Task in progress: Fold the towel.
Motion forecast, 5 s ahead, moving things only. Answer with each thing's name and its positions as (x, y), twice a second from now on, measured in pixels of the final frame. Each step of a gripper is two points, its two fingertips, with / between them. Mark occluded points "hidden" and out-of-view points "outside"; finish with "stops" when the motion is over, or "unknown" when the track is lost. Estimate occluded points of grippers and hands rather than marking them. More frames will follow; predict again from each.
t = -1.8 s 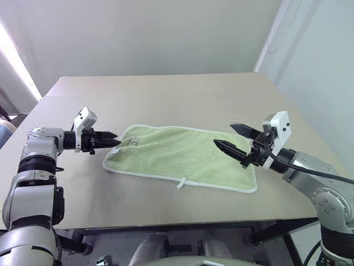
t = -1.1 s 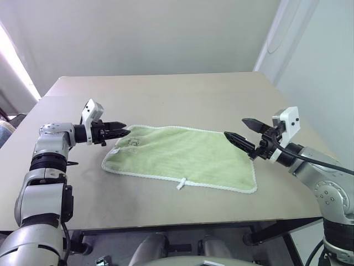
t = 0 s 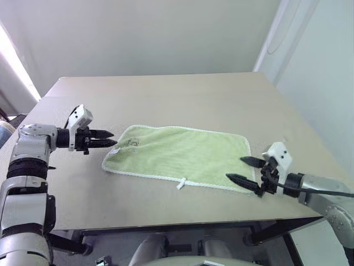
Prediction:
light green towel: (182, 157) (182, 157) (182, 157) (182, 157) (183, 153) (186, 142) (190, 124) (191, 108) (188, 124) (183, 142) (182, 152)
left gripper: (118, 142)/(114, 135) (110, 162)/(109, 153) (112, 172)/(111, 162) (114, 172)/(113, 166) (115, 162)/(114, 160) (119, 140)/(118, 138) (123, 109)/(123, 107) (123, 90)/(122, 88) (115, 118)/(114, 117) (107, 145)/(106, 143) (109, 156)/(108, 154)
right gripper: (226, 175)/(240, 158) (229, 187)/(242, 172) (235, 194)/(249, 179) (246, 191)/(253, 183) (253, 175)/(256, 173) (260, 147)/(263, 145) (266, 115)/(268, 113) (267, 104)/(268, 103) (263, 132)/(265, 130) (262, 160)/(265, 159) (261, 174)/(264, 172)

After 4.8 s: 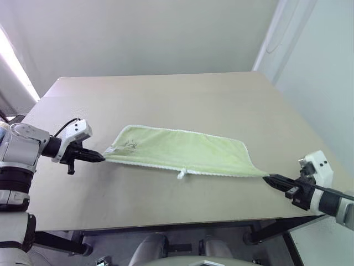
light green towel: (181, 152) (184, 152) (186, 152) (188, 151) (187, 150) (187, 149) (187, 149) (185, 149) (185, 149) (186, 149) (189, 149)
left gripper: (106, 160)/(105, 158) (114, 151)/(113, 149) (123, 141)/(122, 140) (131, 135)/(129, 134) (134, 133)/(126, 127) (137, 131)/(123, 121) (138, 121)/(123, 113) (160, 120)/(148, 109) (167, 127)/(157, 115) (168, 147)/(162, 132) (168, 161)/(164, 144)
right gripper: (262, 177)/(265, 176) (260, 169)/(263, 168) (259, 161)/(261, 159) (257, 155)/(259, 154) (253, 151)/(263, 151) (248, 147)/(266, 149) (248, 128)/(258, 135) (237, 141)/(238, 155) (232, 157)/(233, 173) (236, 158)/(238, 168) (242, 159)/(244, 162)

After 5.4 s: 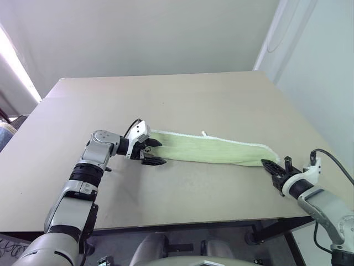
light green towel: (201, 149) (207, 154) (209, 153) (210, 154) (206, 151) (194, 150) (185, 150) stops
left gripper: (166, 162)/(163, 145) (164, 160)/(160, 143) (165, 159)/(160, 143) (165, 159)/(160, 142) (166, 156)/(161, 140) (168, 155)/(163, 139) (169, 156)/(164, 140) (169, 155)/(164, 140) (170, 154)/(164, 138) (167, 150)/(161, 136) (159, 147)/(153, 138)
right gripper: (261, 160)/(262, 162) (264, 174)/(266, 176) (269, 167)/(271, 170) (271, 170)/(273, 172) (252, 155)/(253, 157) (216, 150)/(217, 152) (195, 157)/(199, 158) (190, 153)/(205, 149) (200, 146)/(216, 141) (192, 152)/(206, 143) (194, 143)/(210, 137)

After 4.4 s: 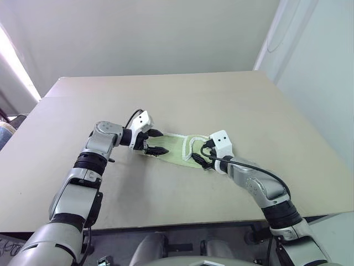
light green towel: (183, 150) (183, 150) (183, 150) (183, 150) (178, 150) (163, 150) (158, 149) (169, 149) (174, 151) stops
left gripper: (169, 151)/(164, 135) (161, 148)/(155, 137) (154, 144)/(147, 139) (151, 143)/(144, 142) (146, 145)/(143, 144) (128, 143)/(127, 142) (129, 135)/(128, 133) (166, 141)/(165, 139) (183, 147)/(182, 146) (194, 126)/(189, 124) (173, 122)/(164, 117)
right gripper: (191, 155)/(205, 144) (194, 146)/(209, 139) (196, 137)/(213, 133) (197, 132)/(216, 130) (199, 133)/(218, 132) (195, 145)/(212, 139) (191, 155)/(207, 145) (191, 161)/(207, 150) (194, 162)/(211, 151) (195, 159)/(211, 150) (185, 135)/(203, 127)

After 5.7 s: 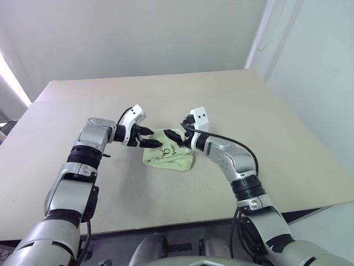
left gripper: (163, 145)/(154, 133) (168, 152)/(161, 138) (172, 160)/(165, 143) (172, 161)/(167, 143) (172, 159)/(168, 140) (169, 155)/(165, 139) (164, 152)/(159, 138) (150, 149)/(143, 135) (152, 148)/(143, 134) (154, 148)/(146, 134) (155, 149)/(147, 135)
right gripper: (164, 130)/(180, 124) (169, 150)/(185, 141) (174, 153)/(190, 143) (173, 148)/(189, 139) (167, 146)/(182, 137) (172, 142)/(188, 132) (175, 139)/(190, 128) (163, 142)/(179, 131) (158, 166)/(168, 149) (162, 169)/(168, 155) (164, 166)/(170, 152)

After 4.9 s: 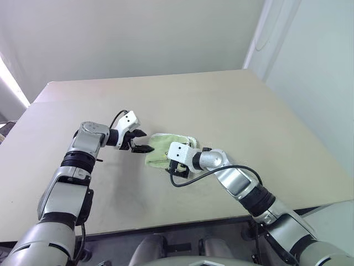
light green towel: (172, 152) (172, 151) (173, 151) (175, 149) (240, 113) (277, 139) (276, 139) stops
right gripper: (165, 169)/(170, 154) (165, 163)/(170, 152) (166, 159)/(170, 150) (169, 152)/(171, 146) (234, 114)/(236, 110) (266, 139)/(271, 133) (257, 142)/(275, 130) (259, 135)/(276, 124) (260, 137)/(276, 126) (269, 118)/(288, 115) (264, 135)/(282, 130)

